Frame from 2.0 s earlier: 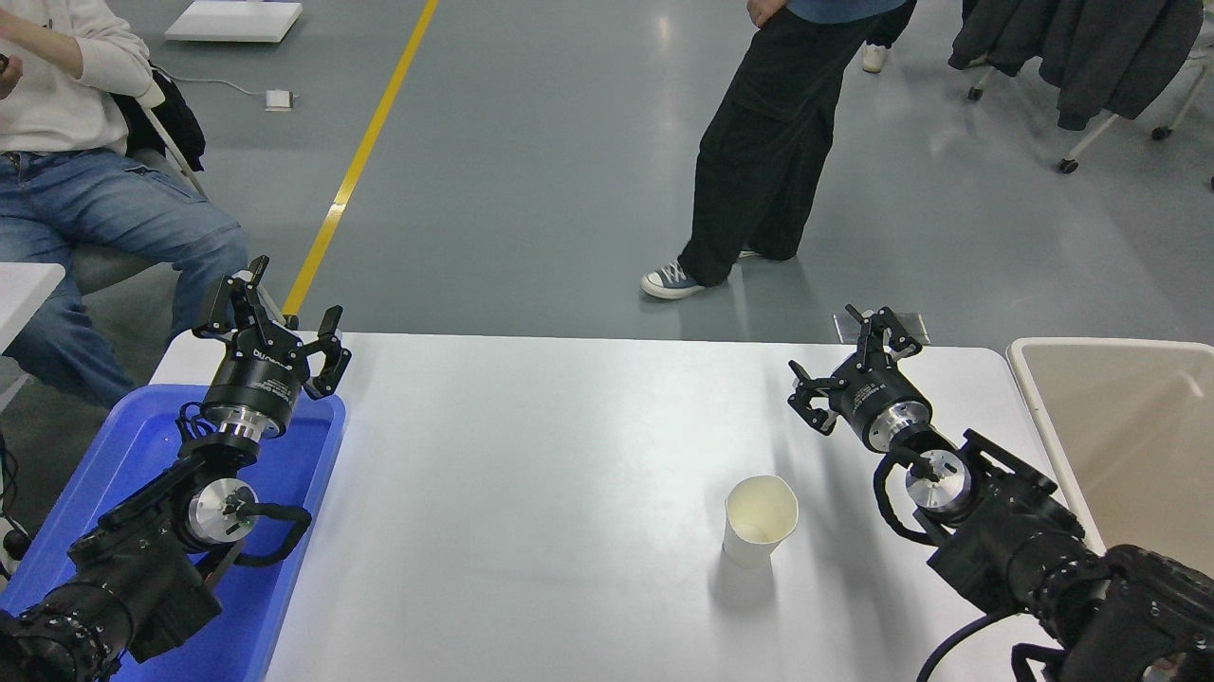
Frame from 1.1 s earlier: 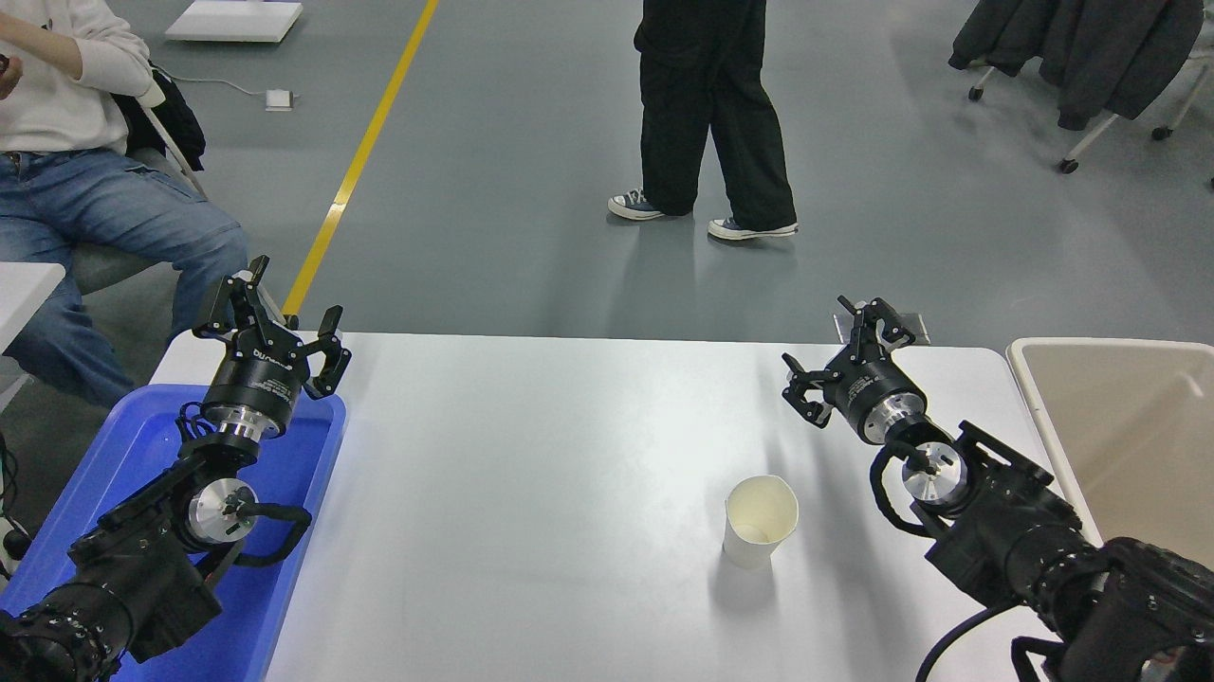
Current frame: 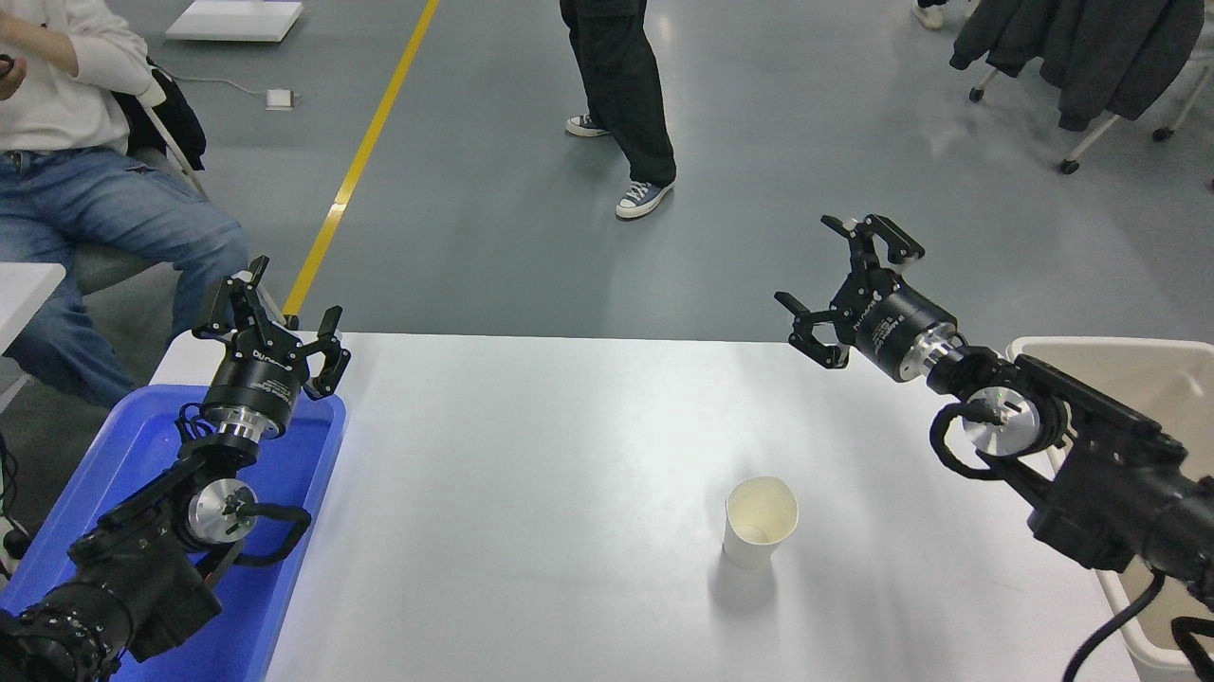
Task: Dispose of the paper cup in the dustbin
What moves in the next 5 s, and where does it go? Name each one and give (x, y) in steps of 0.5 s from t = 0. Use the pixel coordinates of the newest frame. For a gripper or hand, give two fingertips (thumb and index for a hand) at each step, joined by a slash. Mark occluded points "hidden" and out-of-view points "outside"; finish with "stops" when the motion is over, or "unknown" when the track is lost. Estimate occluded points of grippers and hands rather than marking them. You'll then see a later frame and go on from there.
white paper cup: (759, 519) (759, 519) (759, 519) (759, 519) (759, 519) (759, 519) (760, 519) (766, 519) (782, 472) (848, 379) (937, 311)
silver foil tray: hidden hidden hidden (336, 6) hidden hidden (652, 0) (618, 2) hidden hidden (598, 0)
robot's right gripper: (816, 217)/(779, 291) (758, 291)/(768, 361) (708, 383)/(757, 419) (734, 449)/(795, 453) (753, 478)/(814, 473) (762, 500)/(822, 494) (764, 519)/(790, 517) (774, 519)/(774, 519) (778, 471)/(778, 471) (834, 380)/(834, 380) (936, 316)/(936, 316)

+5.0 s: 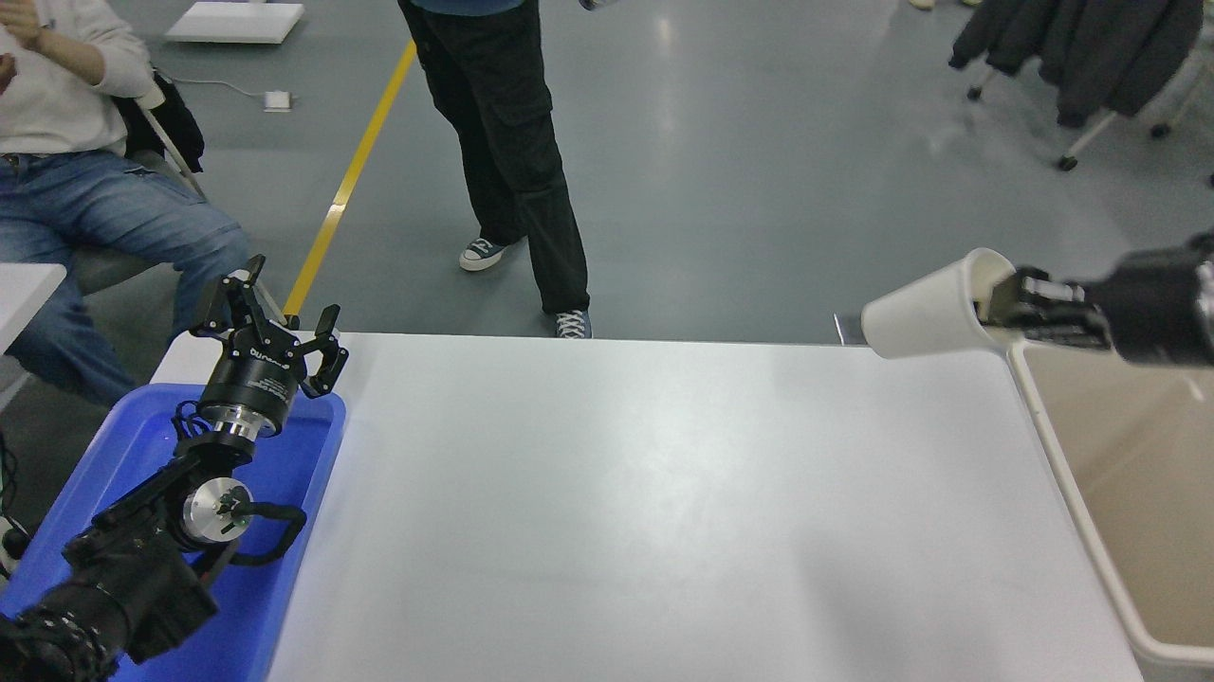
white paper cup: (943, 307) (1193, 314) hidden hidden (1189, 529) (1187, 551) hidden hidden hidden hidden hidden
silver foil tray: (598, 0) hidden (603, 0) hidden hidden (598, 0) hidden hidden hidden (706, 4) (629, 169)
robot's right gripper: (952, 311)/(952, 311) outside outside outside (1195, 554)/(1195, 554) outside/(1168, 605) outside/(1180, 604) outside/(1185, 540) (1197, 375)/(1138, 435) (1075, 275)/(1020, 337) (917, 215)/(867, 284)

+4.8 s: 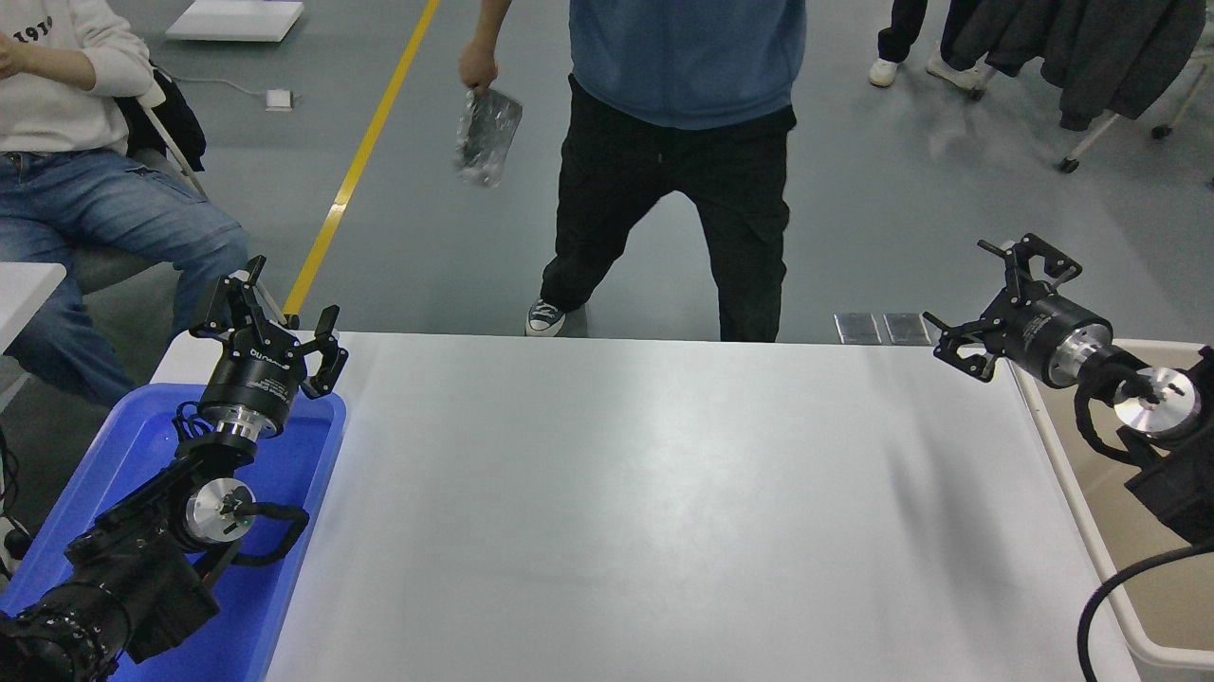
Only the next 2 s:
silver foil tray: (488, 134) (827, 217) hidden hidden hidden
left hand: (486, 87)/(470, 89) (789, 173)/(770, 179) (1162, 269)/(1203, 243) outside outside
robot's right gripper: (980, 239)/(928, 304) (848, 214)/(805, 288) (754, 255)/(721, 326) (787, 263)/(753, 328) (774, 268)/(739, 332)

